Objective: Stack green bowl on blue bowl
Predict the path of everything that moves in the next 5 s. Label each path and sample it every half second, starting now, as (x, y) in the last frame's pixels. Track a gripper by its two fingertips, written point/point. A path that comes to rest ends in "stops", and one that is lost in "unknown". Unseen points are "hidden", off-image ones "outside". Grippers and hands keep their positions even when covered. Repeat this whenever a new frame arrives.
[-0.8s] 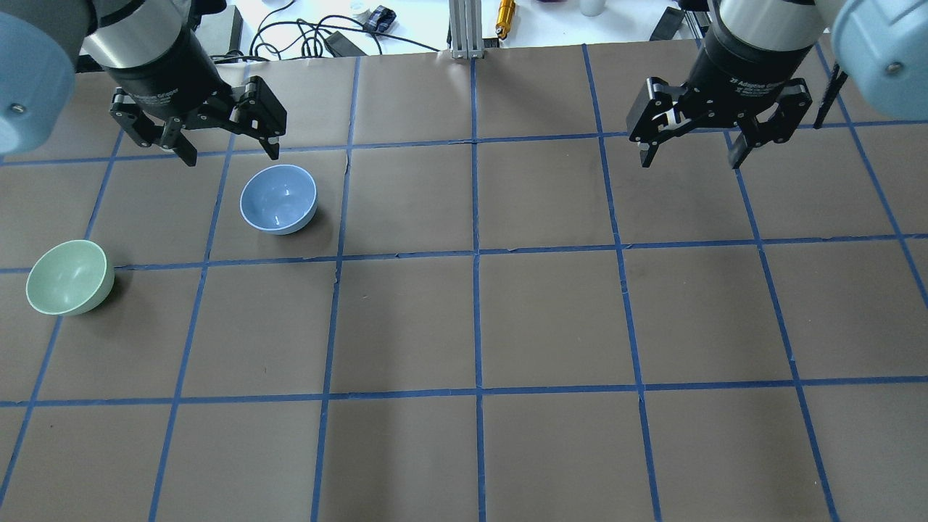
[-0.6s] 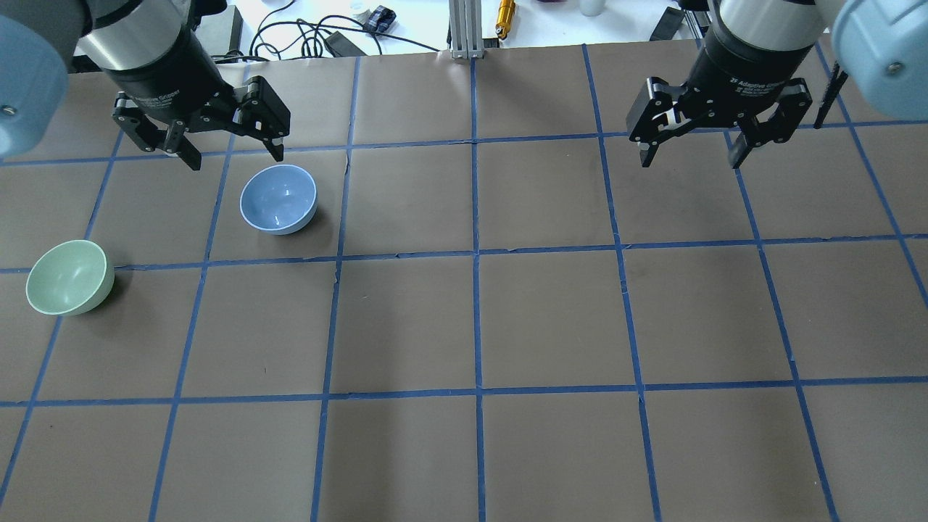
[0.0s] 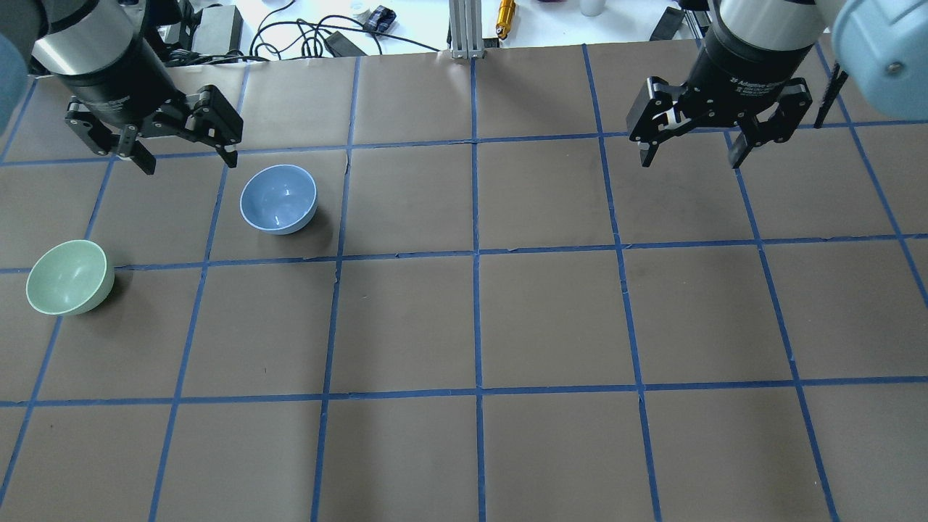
green bowl: (70, 277) (70, 277) (70, 277) (70, 277) (70, 277) (70, 277) (73, 272) (115, 238) (178, 189) (229, 170) (260, 170)
robot's left gripper: (159, 169)/(233, 162) (76, 195)/(146, 188) (10, 220)/(71, 219) outside/(27, 245) outside/(45, 264) (18, 274)/(56, 276) (43, 276)/(46, 276) (56, 239)/(58, 239) (163, 180)/(165, 180) (222, 165)/(224, 164) (222, 174)/(223, 173)

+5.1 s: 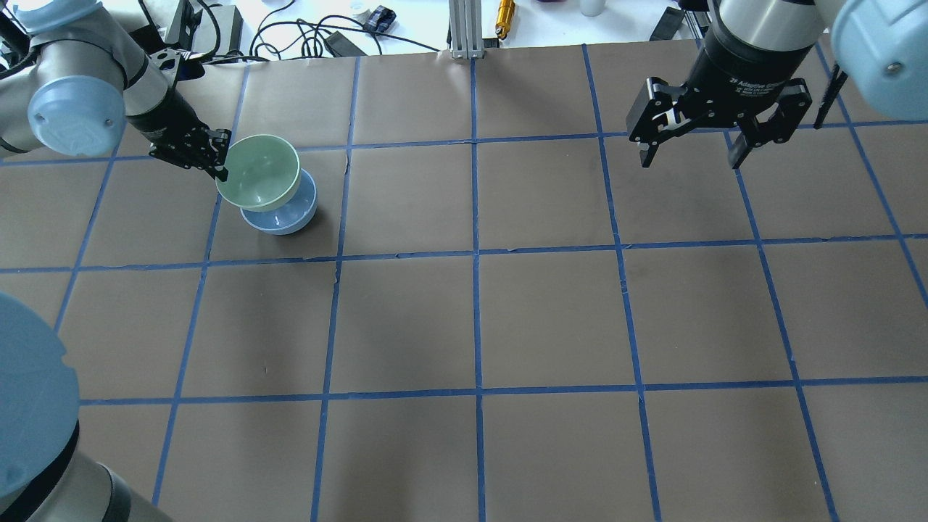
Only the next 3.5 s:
green bowl: (260, 173) (266, 184) (270, 190) stops
robot's left gripper: (223, 177)/(224, 177) (230, 189)/(232, 188) (233, 192)/(235, 192) (220, 187)/(245, 184) (219, 172)/(261, 167) (235, 164)/(289, 158) (224, 174)/(293, 166) (215, 177)/(290, 169)

